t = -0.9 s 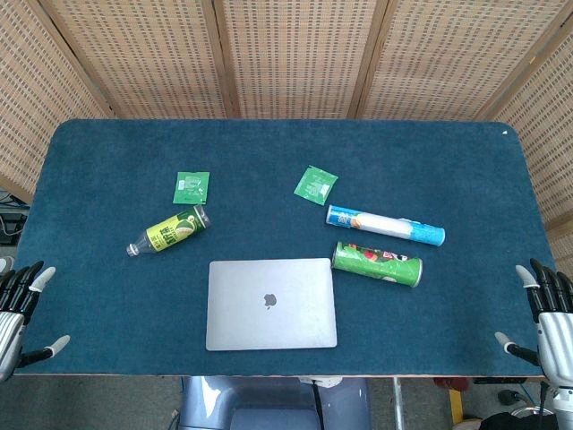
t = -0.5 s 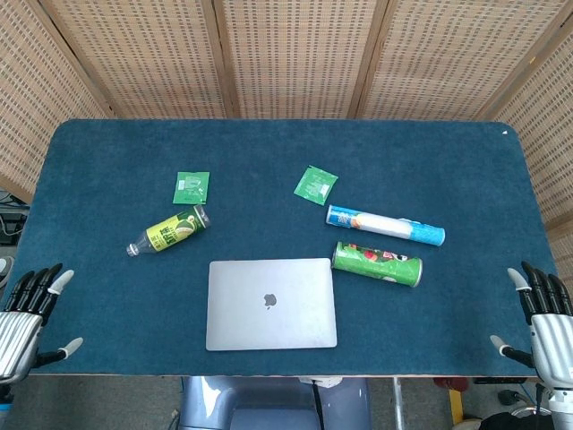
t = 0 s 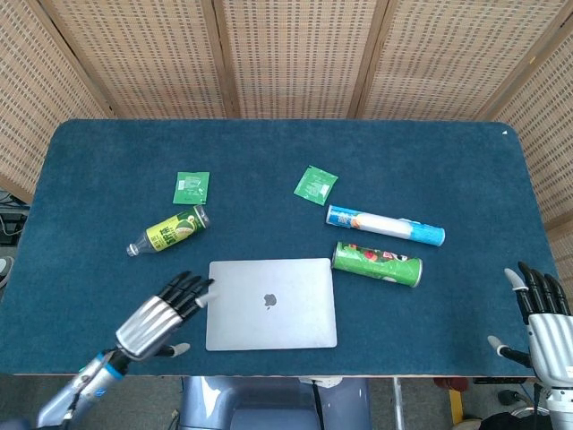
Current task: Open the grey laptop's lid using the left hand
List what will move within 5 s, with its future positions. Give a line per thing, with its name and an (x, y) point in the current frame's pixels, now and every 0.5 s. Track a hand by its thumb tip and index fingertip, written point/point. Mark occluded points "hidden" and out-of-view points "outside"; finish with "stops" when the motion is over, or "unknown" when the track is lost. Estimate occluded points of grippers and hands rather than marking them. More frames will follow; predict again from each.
grey laptop: (271, 305) (271, 305) (271, 305) (272, 303) (274, 295) (275, 286) (275, 279) (274, 278) (273, 278) (272, 277) (273, 271)
left robot hand: (188, 346)/(217, 293) (251, 354)/(298, 316) (260, 356)/(306, 320) (265, 353)/(309, 318) (269, 343)/(308, 314) (270, 326)/(307, 295) (269, 301)/(304, 265) (270, 286)/(299, 249) (270, 281)/(297, 243) (268, 272)/(293, 232) (258, 236)/(278, 198)
right robot hand: (489, 338)/(506, 270) (492, 332)/(510, 264) (493, 332)/(512, 264) (494, 332)/(513, 264) (494, 332)/(513, 264) (482, 332)/(491, 265) (439, 331)/(431, 282) (384, 326)/(366, 305) (353, 324)/(335, 307) (348, 323)/(330, 310) (346, 324)/(329, 310)

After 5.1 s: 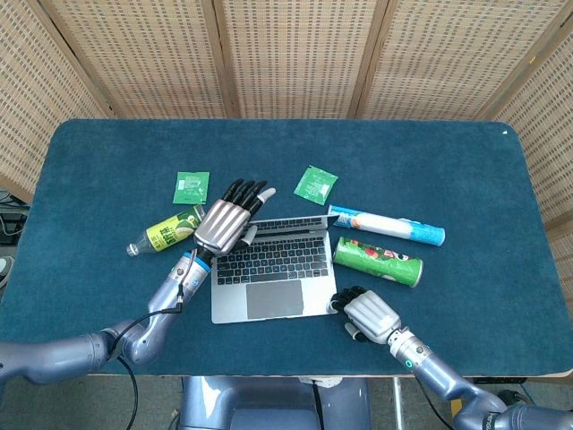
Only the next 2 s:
grey laptop: (273, 270) (271, 257) stops
left robot hand: (255, 228)/(274, 190) (242, 205)/(259, 168) (235, 202)/(252, 166) (218, 204)/(239, 162) (122, 248)/(108, 176)
right robot hand: (346, 324)/(329, 310) (347, 324)/(330, 310) (348, 324)/(331, 310) (348, 298)/(331, 280) (442, 289)/(442, 229)

